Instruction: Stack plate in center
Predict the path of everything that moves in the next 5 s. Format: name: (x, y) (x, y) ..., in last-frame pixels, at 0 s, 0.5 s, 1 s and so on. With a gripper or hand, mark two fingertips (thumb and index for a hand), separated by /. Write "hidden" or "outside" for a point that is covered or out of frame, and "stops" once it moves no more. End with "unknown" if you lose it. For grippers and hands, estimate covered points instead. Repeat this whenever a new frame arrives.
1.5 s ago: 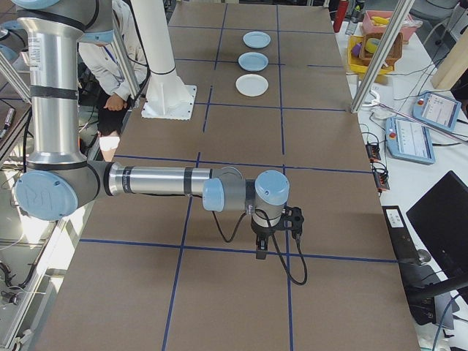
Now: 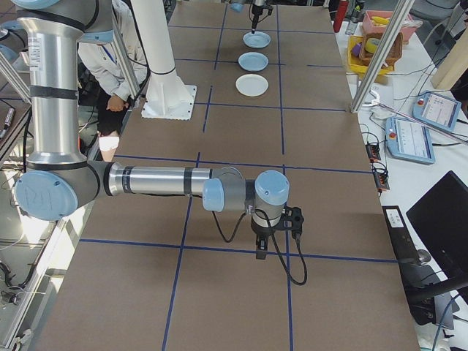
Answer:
light blue plate: (257, 39) (254, 41) (251, 41) (256, 34) (264, 39) (258, 50) (253, 58) stops
left gripper: (253, 34)/(253, 31) (253, 34)/(253, 33) (253, 34)/(253, 33) (257, 28)/(257, 26) (262, 32)/(262, 30) (257, 40)/(257, 38) (253, 49)/(254, 46) (253, 58)/(254, 55) (253, 66)/(254, 64) (252, 73)/(252, 71) (247, 77)/(248, 74)

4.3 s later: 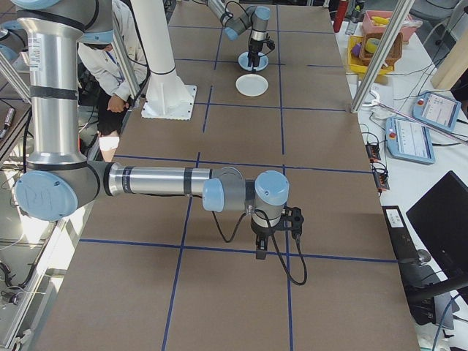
white plate: (252, 85) (252, 85) (251, 85) (249, 85) (247, 86) (253, 68) (258, 55) (256, 55) (253, 59) stops
left gripper: (253, 72)/(254, 69) (249, 76)/(249, 73) (245, 77)/(246, 75) (244, 77)/(245, 75) (244, 76)/(244, 75) (252, 60)/(252, 58) (257, 47)/(258, 46) (256, 47)/(257, 45) (256, 48)/(257, 45) (263, 35)/(263, 32) (271, 20)/(271, 18)
hand on the right: (113, 105)/(108, 110) (113, 105)/(108, 110) (113, 105)/(108, 110) (113, 105)/(108, 110) (113, 105)/(108, 110) (113, 105)/(108, 110) (113, 105)/(108, 110) (113, 105)/(108, 110) (113, 105)/(108, 110) (117, 103)/(115, 108) (123, 100)/(122, 106)

